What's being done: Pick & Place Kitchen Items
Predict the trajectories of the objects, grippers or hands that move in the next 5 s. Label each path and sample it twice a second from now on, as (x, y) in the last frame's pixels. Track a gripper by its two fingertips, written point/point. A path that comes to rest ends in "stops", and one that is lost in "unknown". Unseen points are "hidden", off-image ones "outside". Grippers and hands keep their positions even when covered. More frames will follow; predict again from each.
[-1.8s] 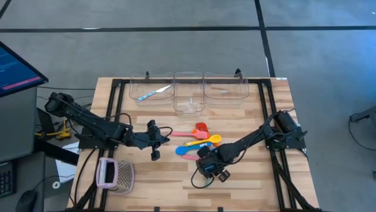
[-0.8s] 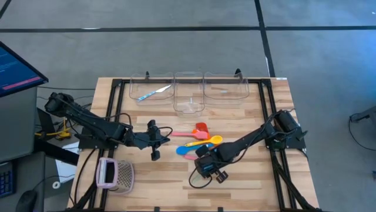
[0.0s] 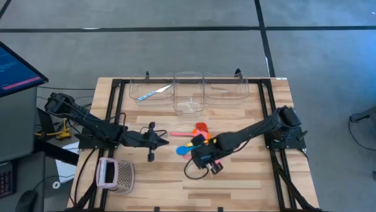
pale green knife: (194, 163) (180, 147) (176, 145) (173, 141) (172, 141) (172, 141) (172, 141) (172, 141) (167, 131) (161, 107) (156, 87)
robot's left gripper: (169, 142)/(169, 142) (172, 140)/(172, 141) (171, 142)/(171, 147) (172, 138)/(171, 144) (179, 140)/(179, 146) (180, 142)/(180, 146) (180, 142)/(180, 143) (180, 141)/(180, 141) (178, 129)/(178, 129) (171, 103)/(171, 103) (163, 76)/(163, 76)
robot's right gripper: (200, 155)/(200, 155) (188, 145)/(188, 144) (182, 142)/(182, 141) (180, 139)/(179, 139) (179, 139)/(179, 138) (180, 139)/(179, 138) (180, 140)/(180, 140) (185, 143)/(183, 136) (207, 137)/(207, 136) (208, 140)/(208, 140) (211, 135)/(211, 135)

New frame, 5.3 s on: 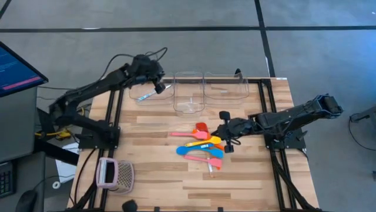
pale green knife: (151, 81) (150, 83) (149, 85) (148, 88) (149, 90) (150, 92) stops
robot's left gripper: (164, 74)/(164, 74) (159, 77)/(159, 77) (153, 81)/(153, 81) (152, 83)/(152, 84) (154, 84)/(155, 86) (155, 74)/(156, 76) (163, 76)/(163, 76) (166, 121)/(166, 122) (172, 133)/(172, 134) (184, 138)/(183, 138) (189, 131)/(189, 133)

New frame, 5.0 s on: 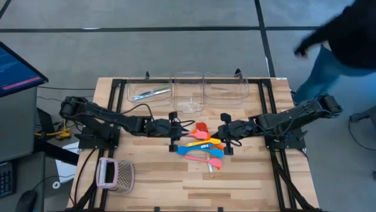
robot's left gripper: (189, 131)/(189, 133) (189, 128)/(189, 130) (189, 126)/(189, 127) stops
robot's right gripper: (211, 137)/(211, 137) (211, 137)/(211, 137) (211, 137)/(211, 137) (211, 137)/(211, 137) (211, 137)/(211, 137) (211, 137)/(211, 137) (211, 137)/(211, 137) (210, 136)/(210, 136) (216, 133)/(216, 133) (225, 130)/(225, 130) (225, 134)/(225, 134)

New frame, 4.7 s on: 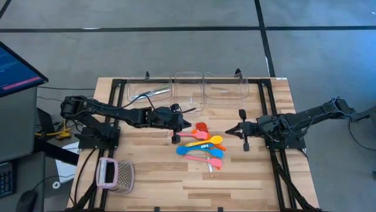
robot's left gripper: (191, 124)/(191, 125) (185, 124)/(185, 125) (185, 124)/(185, 127) (186, 130)/(186, 134) (188, 134)/(188, 138) stops

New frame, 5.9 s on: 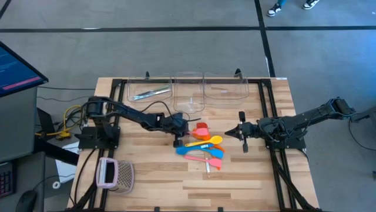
pink silicone spatula: (190, 132) (188, 105) (189, 86) (194, 78) (192, 83) (190, 86) (190, 88) (189, 91) (190, 94) stops
robot's left gripper: (188, 133)/(188, 134) (189, 113)/(189, 114) (185, 82)/(185, 83) (192, 82)/(193, 82) (190, 86)/(190, 86) (188, 90)/(188, 90) (188, 93)/(189, 93) (188, 91)/(190, 92) (193, 87)/(195, 89) (194, 81)/(194, 81) (198, 111)/(198, 111)

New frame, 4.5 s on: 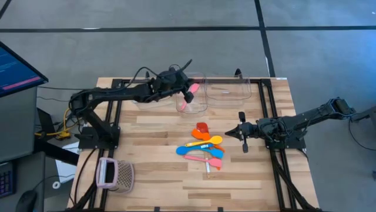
robot's left gripper: (194, 81)/(194, 81) (198, 111)/(198, 111) (183, 127)/(183, 127) (171, 133)/(171, 133) (171, 133)/(171, 133) (171, 131)/(171, 131) (171, 130)/(171, 130) stops
robot's right gripper: (225, 134)/(225, 134) (224, 133)/(224, 133) (224, 133)/(224, 133) (224, 131)/(224, 131) (222, 133)/(222, 133) (221, 140)/(221, 140) (226, 146)/(226, 146) (227, 142)/(227, 142) (222, 146)/(222, 145) (221, 145)/(219, 140) (218, 144)/(216, 139)

